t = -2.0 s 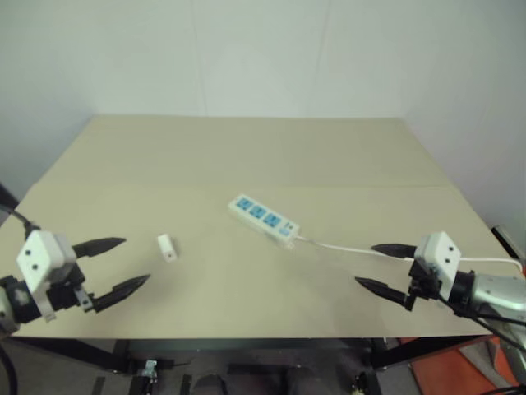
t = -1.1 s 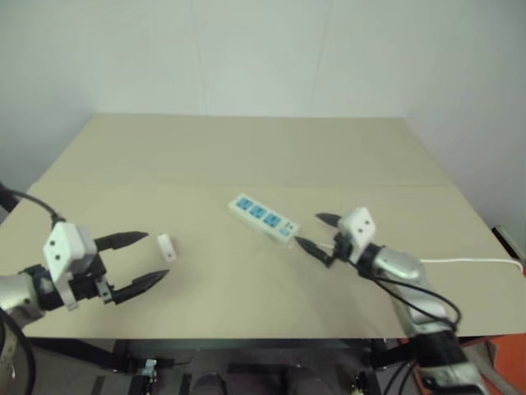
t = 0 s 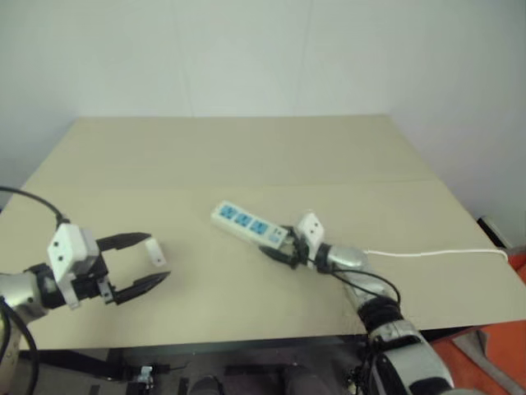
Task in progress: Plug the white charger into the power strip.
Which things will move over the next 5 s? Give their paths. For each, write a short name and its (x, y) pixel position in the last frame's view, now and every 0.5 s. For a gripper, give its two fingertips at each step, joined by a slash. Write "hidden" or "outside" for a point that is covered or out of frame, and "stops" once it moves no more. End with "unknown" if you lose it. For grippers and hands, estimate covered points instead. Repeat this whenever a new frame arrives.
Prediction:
white power strip with blue sockets: (249, 225) (244, 276) (239, 277) (235, 279) (233, 278) (237, 275) (241, 272) (244, 270) stops
left gripper: (152, 235)/(171, 272) (154, 236)/(172, 272) (155, 222)/(168, 259) (156, 208)/(165, 247) (157, 197)/(157, 235) (166, 212)/(151, 239) (174, 227)/(145, 243) (180, 238)/(144, 247) (181, 242)/(149, 252) (180, 245)/(158, 251) (187, 236)/(171, 241)
right gripper: (274, 226)/(258, 247) (274, 263)/(266, 296) (266, 262)/(260, 295) (258, 261)/(254, 294) (254, 259)/(251, 292) (258, 257)/(255, 290) (263, 255)/(259, 287) (266, 254)/(261, 286) stops

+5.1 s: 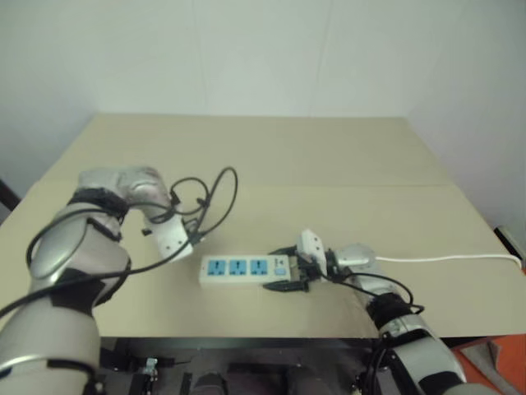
white charger: hidden (240, 170) (246, 200) (252, 232) (259, 251) (263, 263) (261, 263) (260, 264) (258, 265) stops
left gripper: (188, 235)/(173, 239) (248, 163)/(247, 179) (252, 184)/(259, 200) (260, 217)/(264, 234) (267, 240)/(269, 256) (271, 253)/(273, 268) (269, 254)/(271, 269) (267, 255)/(270, 270) (265, 255)/(266, 273) (262, 256)/(263, 277) (253, 252)/(254, 281)

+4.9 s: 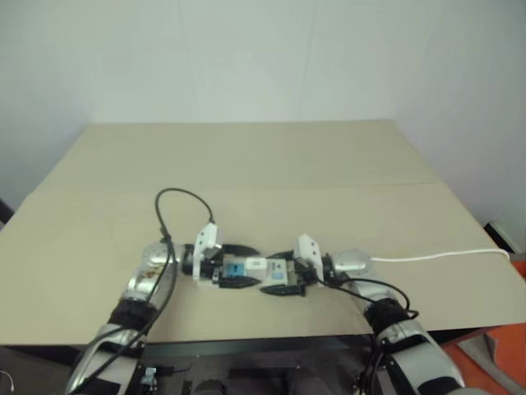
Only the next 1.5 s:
left gripper: (261, 253)/(262, 281) (220, 246)/(222, 278) (180, 239)/(182, 275) (159, 239)/(162, 276)
right gripper: (265, 258)/(259, 289) (303, 251)/(297, 284) (341, 245)/(334, 279) (368, 243)/(361, 278)

